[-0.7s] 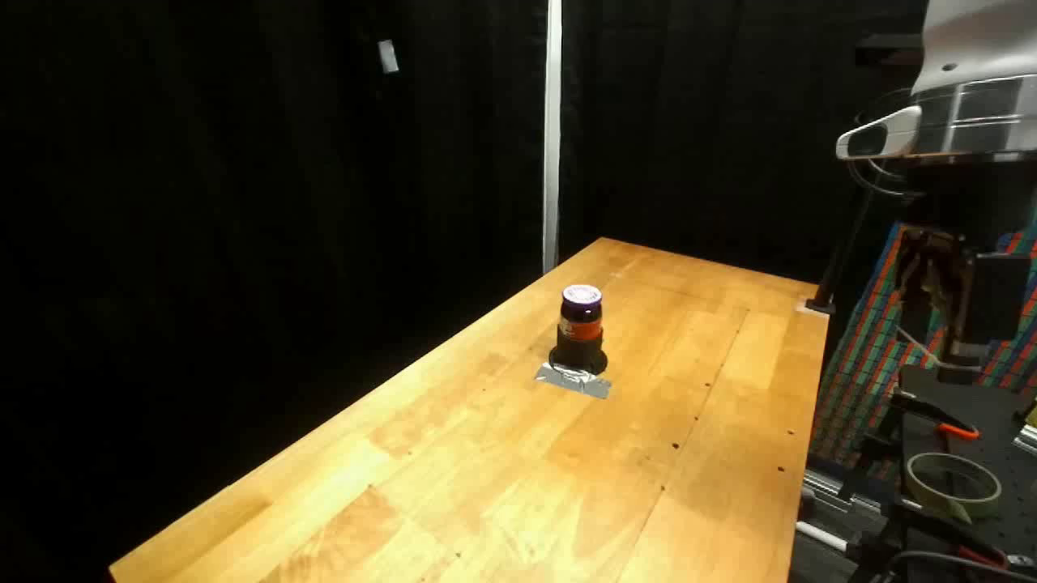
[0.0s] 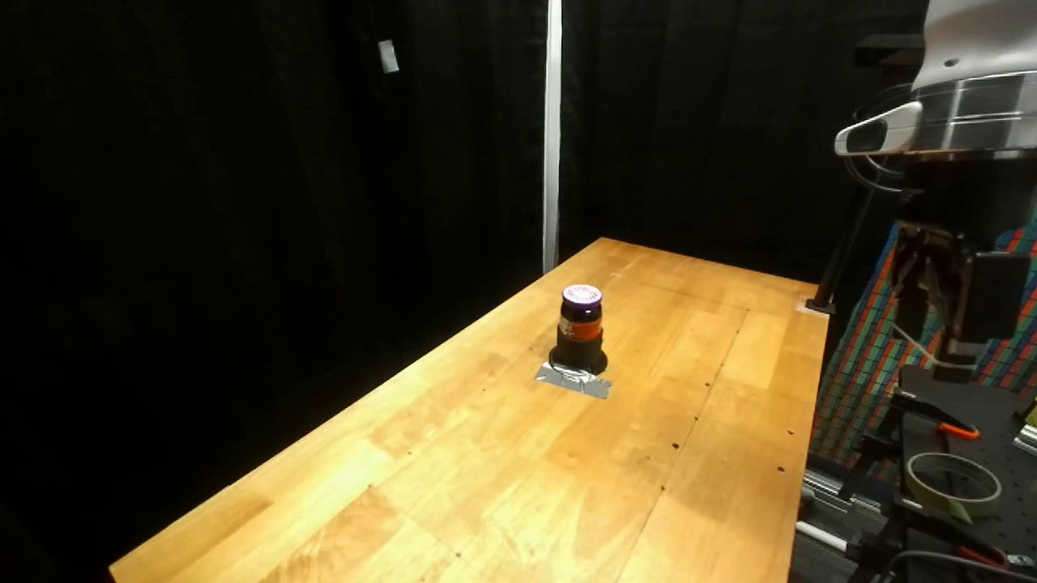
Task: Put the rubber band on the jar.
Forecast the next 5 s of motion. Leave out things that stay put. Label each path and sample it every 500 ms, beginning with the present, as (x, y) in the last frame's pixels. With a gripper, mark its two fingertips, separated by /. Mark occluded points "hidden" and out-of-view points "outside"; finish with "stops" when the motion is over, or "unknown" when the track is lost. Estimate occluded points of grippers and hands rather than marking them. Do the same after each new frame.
thin rubber band: (928, 348) (768, 307) (608, 266) (581, 279) (568, 291) (571, 301) (582, 307) (594, 321) (591, 326) (581, 326) (580, 325)
gripper: (900, 337)/(941, 377) (733, 276)/(723, 310) (624, 255)/(589, 277) (589, 271)/(552, 289) (585, 286)/(547, 303) (588, 297)/(550, 314) (598, 297)/(560, 314) (620, 315)/(583, 331) (621, 331)/(603, 339) (619, 330)/(618, 331) (622, 298)/(621, 299)

